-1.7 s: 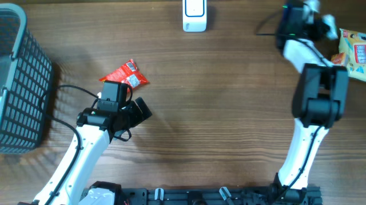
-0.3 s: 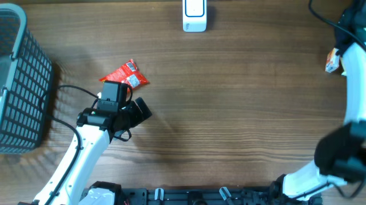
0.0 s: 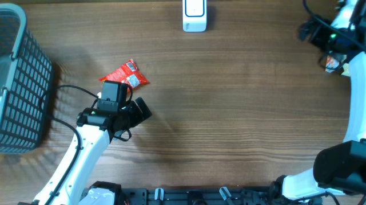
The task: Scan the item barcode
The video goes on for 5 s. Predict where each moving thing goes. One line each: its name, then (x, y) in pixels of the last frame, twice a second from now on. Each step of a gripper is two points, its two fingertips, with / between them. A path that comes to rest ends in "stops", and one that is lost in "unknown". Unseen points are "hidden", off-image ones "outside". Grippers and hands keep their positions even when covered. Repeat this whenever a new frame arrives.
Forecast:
red snack packet: (124, 81) (124, 81) (124, 81) (124, 81) (124, 81) (124, 81) (124, 81) (126, 82) (144, 86) stops
robot's left gripper: (125, 126)/(147, 110) (125, 126)/(147, 111) (125, 128)/(148, 113) (141, 114)/(161, 101) (112, 87)/(139, 73) (73, 81)/(97, 62) (100, 66)/(122, 52) (110, 80)/(130, 68) (152, 105)/(171, 99) (165, 110)/(190, 107) (114, 69)/(138, 59)
robot's right gripper: (292, 30)/(315, 44) (242, 49)/(259, 65) (252, 48)/(273, 63) (256, 48)/(277, 63) stops

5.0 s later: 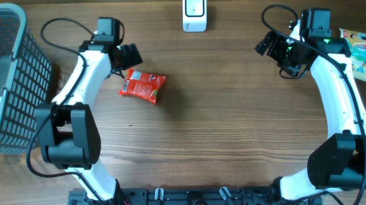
red snack packet: (143, 86) (161, 100) (181, 115) (206, 128) (206, 128) (206, 128) (206, 128) (207, 127) (207, 126) (208, 118) (208, 110)
robot's left gripper: (113, 70)/(136, 59) (133, 85)/(153, 74) (168, 108)/(189, 103) (187, 123)/(208, 122) (155, 100)/(179, 89) (142, 113)/(168, 100) (160, 132)/(181, 114) (190, 143)/(208, 124) (194, 135)/(203, 121) (190, 106)/(199, 97) (179, 95)/(186, 90)

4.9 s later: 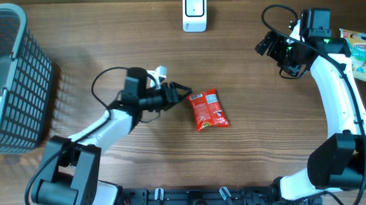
red snack packet: (208, 110) (208, 110) (208, 110) (208, 110) (208, 110) (206, 110) (203, 111) (201, 112) (200, 114) stops
robot's left gripper: (184, 97)/(191, 92) (167, 101)/(176, 91) (157, 119)/(175, 106) (153, 119)/(172, 105) (153, 119)/(172, 106) (153, 119)/(172, 106) (153, 120)/(172, 106) (155, 119)/(173, 106) (182, 111)/(195, 104) (186, 111)/(197, 104) (187, 110)/(196, 103)
robot's right gripper: (256, 48)/(278, 63) (257, 45)/(278, 61) (241, 67)/(264, 80) (225, 88)/(247, 94) (211, 111)/(228, 112) (207, 112)/(215, 116) (210, 114)/(210, 114) (207, 114)/(207, 114) (206, 114)/(206, 114) (204, 112)/(204, 112) (203, 109)/(203, 109)

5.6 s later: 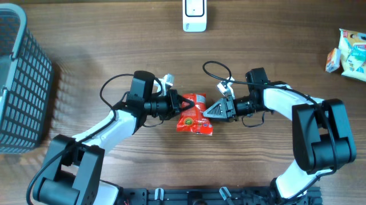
red snack packet: (194, 114) (196, 107) (199, 108) (198, 100) (196, 89) (198, 77) (200, 65) (225, 33) (242, 15) (229, 7) (215, 4)
robot's left gripper: (193, 105)/(193, 105) (196, 97)/(196, 97) (198, 99)/(198, 99) (188, 93)/(196, 89) (161, 78)/(171, 72) (137, 101)/(154, 86) (134, 102)/(151, 87) stops
robot's right gripper: (204, 115)/(206, 116) (201, 106)/(207, 110) (201, 95)/(202, 97) (201, 93)/(202, 94) (199, 79)/(200, 77) (200, 71)/(202, 67) (203, 60)/(205, 55) (221, 39)/(226, 34) (230, 19)/(233, 15) (213, 4)/outside (199, 2)/outside

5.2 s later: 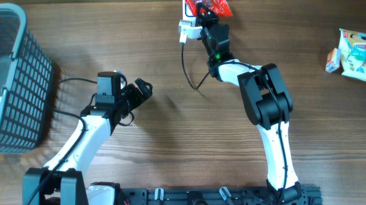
red snack packet: (209, 2) (255, 2) (317, 24) (359, 48) (357, 53) stops
small orange carton: (333, 60) (333, 60) (333, 60) (333, 60) (333, 60) (331, 59) (322, 59) stops
robot's right gripper: (198, 9)/(199, 5) outside (334, 15)/(338, 12) (351, 43)/outside (348, 45)/outside (350, 40)/outside (330, 11)/(361, 22) (273, 67)/(296, 74) (267, 93)/(289, 101) (279, 88)/(304, 103) (277, 78)/(305, 88)

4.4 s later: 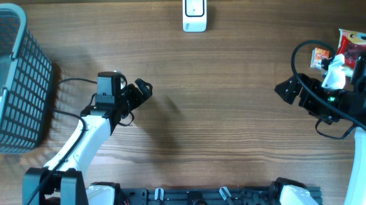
robot's right gripper: (277, 88)/(302, 103) (280, 83)/(307, 96) (262, 101)/(293, 97) (253, 110)/(281, 103) (247, 117)/(272, 109) (246, 115)/(271, 106) (253, 108)/(281, 101) stops

